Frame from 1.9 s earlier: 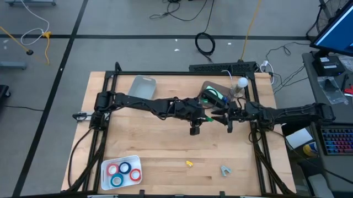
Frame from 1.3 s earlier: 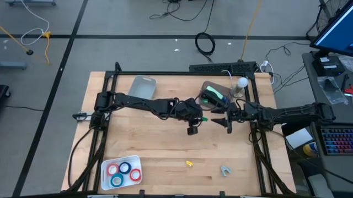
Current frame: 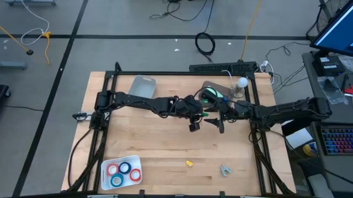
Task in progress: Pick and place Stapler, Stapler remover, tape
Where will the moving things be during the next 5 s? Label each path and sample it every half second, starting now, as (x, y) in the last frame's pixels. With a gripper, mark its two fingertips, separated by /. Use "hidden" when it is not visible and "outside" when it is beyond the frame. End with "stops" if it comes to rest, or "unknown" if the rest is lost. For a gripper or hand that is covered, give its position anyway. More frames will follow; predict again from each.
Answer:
green staple remover: (205, 114) (205, 114) (205, 114) (205, 114) (205, 114) (205, 114) (206, 113) (208, 112) (210, 107) (219, 96) (224, 96)
robot's left gripper: (203, 113)/(203, 115) (203, 113)/(203, 115) (202, 113)/(203, 115) (202, 113)/(203, 116) (202, 114)/(203, 116) (202, 112)/(204, 119) (196, 112)/(199, 121) (192, 113)/(195, 121) (192, 115)/(195, 123) (197, 114)/(199, 122) (198, 104)/(200, 112)
robot's right gripper: (204, 120)/(204, 111) (204, 119)/(204, 113) (204, 118)/(204, 113) (204, 117)/(204, 114) (204, 116)/(204, 114) (204, 116)/(204, 114) (204, 116)/(205, 114) (206, 116)/(206, 114) (210, 109)/(211, 107) (219, 96)/(220, 94) (225, 94)/(226, 93)

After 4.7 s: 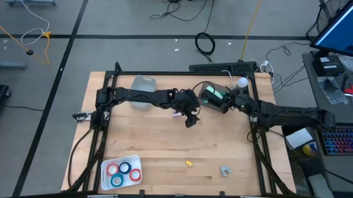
robot's left gripper: (197, 111)/(199, 119) (195, 100)/(197, 108) (180, 97)/(183, 105) (173, 101)/(175, 109) (173, 103)/(175, 110) (173, 103)/(174, 111) (173, 103)/(174, 111) (175, 104)/(176, 112) (172, 114)/(173, 124) (176, 125)/(178, 135) (181, 135)/(183, 145)
robot's right gripper: (222, 95)/(224, 94) (225, 95)/(226, 94) (224, 96)/(226, 95) (224, 96)/(225, 95) (223, 96)/(226, 94) (219, 92)/(222, 90) (212, 112)/(213, 110) (214, 121)/(214, 119) (218, 120)/(217, 119) (223, 117)/(222, 115) (227, 115)/(226, 113)

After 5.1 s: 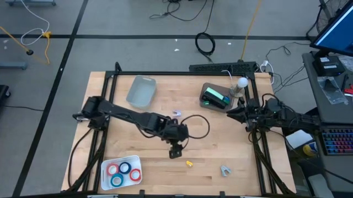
robot's left gripper: (182, 138)/(183, 148) (182, 145)/(183, 155) (182, 145)/(183, 155) (184, 148)/(182, 159) (185, 153)/(181, 163) (191, 153)/(186, 163) (191, 159)/(187, 169) (191, 159)/(187, 169) (192, 160)/(189, 169) (194, 158)/(191, 168) (190, 158)/(188, 167)

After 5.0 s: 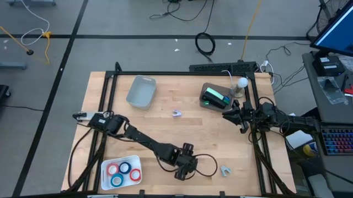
yellow staple remover: hidden hidden hidden hidden hidden hidden (206, 108) (209, 94) (212, 96) (214, 97) (215, 99)
robot's left gripper: (190, 158)/(188, 167) (188, 160)/(186, 169) (187, 161)/(184, 169) (187, 164)/(186, 166) (189, 157)/(189, 159) (198, 131)/(198, 133) (209, 106)/(210, 109) (208, 92)/(209, 94) (213, 95)/(213, 98) (214, 96)/(215, 98) (216, 99)/(216, 102)
robot's right gripper: (223, 117)/(222, 115) (223, 117)/(222, 115) (223, 117)/(222, 115) (223, 117)/(222, 115) (223, 117)/(222, 115) (223, 117)/(222, 115) (223, 117)/(222, 115) (224, 116)/(223, 114) (229, 97)/(229, 95) (230, 96)/(230, 94) (223, 100)/(224, 97)

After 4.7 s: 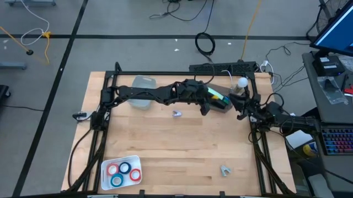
robot's left gripper: (215, 97)/(216, 99) (216, 101)/(217, 103) (216, 101)/(216, 103) (216, 102)/(216, 105) (216, 102)/(216, 104) (216, 103)/(216, 105) (216, 104)/(216, 106) (215, 101)/(216, 103) stops
robot's right gripper: (229, 96)/(229, 95) (222, 101)/(223, 96) (220, 101)/(222, 95) (220, 102)/(221, 95) (218, 103)/(219, 97) (215, 103)/(217, 96) (215, 104)/(216, 99) stops

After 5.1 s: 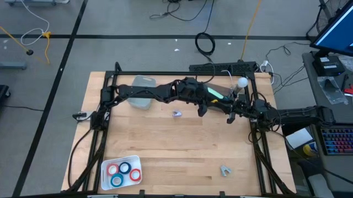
yellow staple remover: (215, 101) (215, 100) (214, 99) (214, 98) (219, 96) (224, 94) (225, 96) stops
robot's left gripper: (214, 98)/(216, 103) (212, 94)/(214, 101) (212, 92)/(214, 100) (211, 88)/(213, 96) (200, 86)/(203, 94) (196, 89)/(199, 97) (196, 89)/(199, 97) (196, 89)/(199, 97) (196, 89)/(199, 97) (196, 91)/(200, 98) (197, 102)/(199, 109)
robot's right gripper: (215, 102)/(215, 101) (215, 101)/(215, 100) (215, 99)/(216, 98) (216, 98)/(216, 96) (218, 93)/(219, 92) (223, 94)/(225, 93) (225, 96)/(227, 95) (225, 97)/(227, 95) (224, 97)/(228, 94) (216, 101)/(218, 97) (214, 119)/(214, 115)

